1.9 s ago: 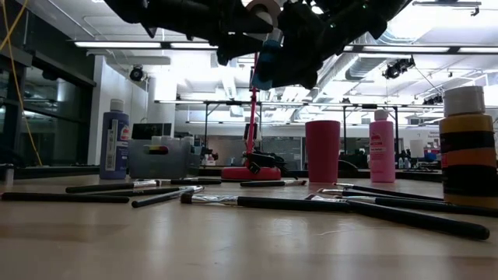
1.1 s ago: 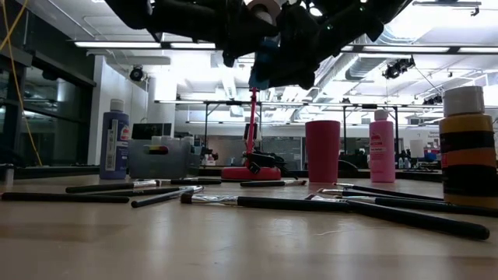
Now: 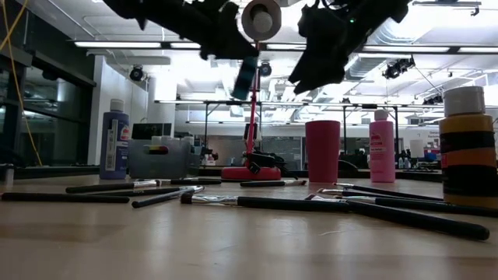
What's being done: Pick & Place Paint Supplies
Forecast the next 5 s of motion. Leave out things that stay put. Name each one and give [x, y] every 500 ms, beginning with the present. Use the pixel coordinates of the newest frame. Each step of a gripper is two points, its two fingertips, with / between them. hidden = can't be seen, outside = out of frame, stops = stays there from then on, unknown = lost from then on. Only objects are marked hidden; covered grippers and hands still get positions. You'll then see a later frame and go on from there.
small teal paint bottle: [247, 72] [192, 93] [183, 120] [178, 141] [177, 151] [177, 155] stops
robot's left gripper: [252, 55]/[256, 52] [195, 76]/[201, 75] [183, 106]/[190, 105] [182, 124]/[189, 124] [176, 137]/[184, 138] [176, 135]/[184, 135] [173, 137]/[183, 138] [177, 130]/[189, 129] [200, 99]/[210, 97] [212, 76]/[219, 72] [223, 75]/[228, 69]
robot's right gripper: [291, 81]/[296, 92] [296, 81]/[300, 92] [295, 83]/[300, 93] [295, 83]/[300, 93] [294, 82]/[299, 92] [294, 83]/[299, 92] [294, 83]/[299, 92] [294, 83]/[299, 92] [311, 90]/[316, 101] [388, 116]/[382, 126] [478, 129]/[449, 141]

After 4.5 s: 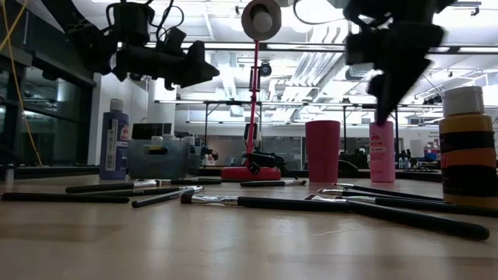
striped yellow paint bottle: [468, 151] [468, 151] [466, 150] [462, 149] [458, 149] [418, 114] [369, 70] [314, 30] [281, 36] [260, 41] [257, 42]
robot's left gripper: [212, 76]/[219, 72] [223, 75]/[228, 69] [227, 74]/[230, 66] [228, 73]/[231, 65] [228, 76]/[230, 67] [228, 76]/[230, 67] [242, 45]/[242, 34] [259, 25]/[260, 13] [263, 20]/outside [266, 34]/[268, 15] [267, 37]/[270, 20]
robot's right gripper: [388, 116]/[382, 126] [478, 129]/[449, 141] outside/[460, 155] outside/[460, 201] [478, 207]/[442, 198] [468, 201]/[446, 197] [381, 97]/[379, 112] [301, 41]/[302, 56] [263, 46]/[265, 56] [247, 51]/[249, 61] [247, 54]/[249, 63]

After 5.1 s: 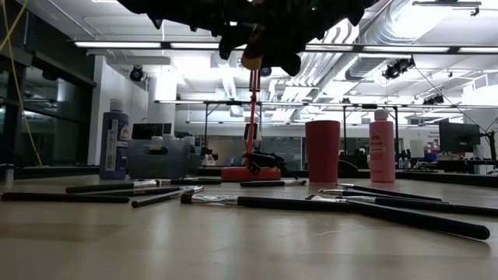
striped yellow paint bottle: [257, 43] [258, 48] [228, 65] [198, 81] [177, 94] [160, 112] [153, 125] [151, 131] [154, 138] [154, 149] [152, 155]
robot's left gripper: [267, 36]/[270, 22] [267, 34]/[269, 26] [244, 49]/[247, 44] [199, 71]/[204, 69] [181, 81]/[185, 79] [160, 97]/[162, 95] [160, 109]/[162, 108] [153, 113]/[155, 111] [159, 122]/[161, 120] [157, 128]/[161, 126] [159, 125]/[163, 122]
robot's right gripper: [247, 54]/[249, 63] [249, 57]/[251, 67] [280, 48]/[283, 66] [289, 41]/[291, 59] [288, 49]/[293, 63] [287, 52]/[295, 65] stops

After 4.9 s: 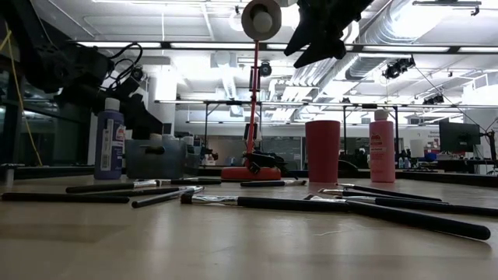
large purple paint bottle: [110, 141] [110, 141] [110, 141] [110, 141] [110, 141] [110, 141] [110, 141] [110, 140] [111, 140] [130, 95] [162, 84]
robot's left gripper: [157, 127]/[162, 125] [173, 96]/[174, 90] [146, 66]/[146, 61] [103, 72]/[104, 67] [101, 97]/[106, 90] [109, 105]/[115, 99] [113, 110]/[117, 103] [116, 110]/[119, 106] [121, 112]/[122, 109] [131, 74]/[132, 69] [158, 55]/[158, 51]

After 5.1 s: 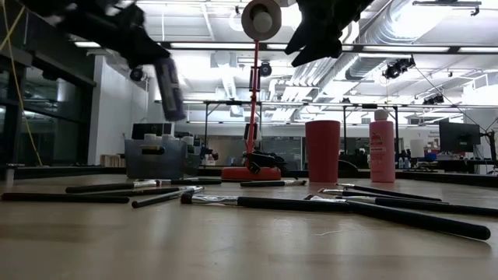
large purple paint bottle: [169, 84] [178, 117] [183, 137] [183, 143] [180, 144] stops
robot's left gripper: [169, 60]/[170, 56] [186, 94]/[188, 93] [190, 114]/[192, 113] [191, 116]/[194, 116] [190, 115]/[194, 116] [191, 102]/[196, 102] [189, 86]/[194, 86] [191, 85]/[196, 84] stops
robot's right gripper: [287, 53]/[294, 65] [287, 53]/[294, 65] [287, 53]/[294, 65] [287, 54]/[295, 66] [287, 54]/[295, 66] [298, 59]/[309, 67] [351, 77]/[370, 81] [383, 96]/[410, 97] [392, 136]/[420, 139] [394, 156]/[421, 159] [383, 162]/[407, 164]

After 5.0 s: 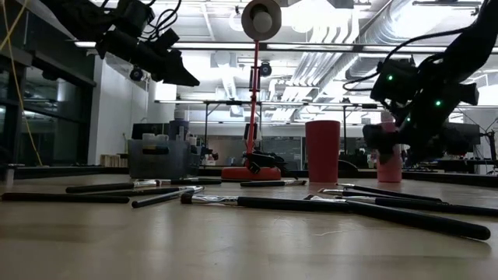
large pink paint bottle: [388, 148] [391, 148] [397, 149] [394, 148] [380, 135] [368, 105] [356, 74] [336, 37] [292, 20] [246, 22] [225, 29]
robot's left gripper: [193, 84]/[198, 83] [193, 85]/[197, 84] [193, 86]/[197, 84] [193, 86]/[197, 85] [194, 85]/[198, 84] [196, 83]/[199, 82] [204, 75]/[205, 72] [222, 29]/[222, 24] outside outside [233, 4]/outside
robot's right gripper: [383, 162]/[407, 164] [386, 170]/[411, 171] [392, 167]/[413, 169] [391, 169]/[407, 170] [377, 167]/[390, 170] [372, 152]/[383, 156] [350, 97]/[358, 103] [332, 40]/[337, 49] [289, 31]/[293, 41] [242, 37]/[246, 46] [221, 46]/[226, 55]

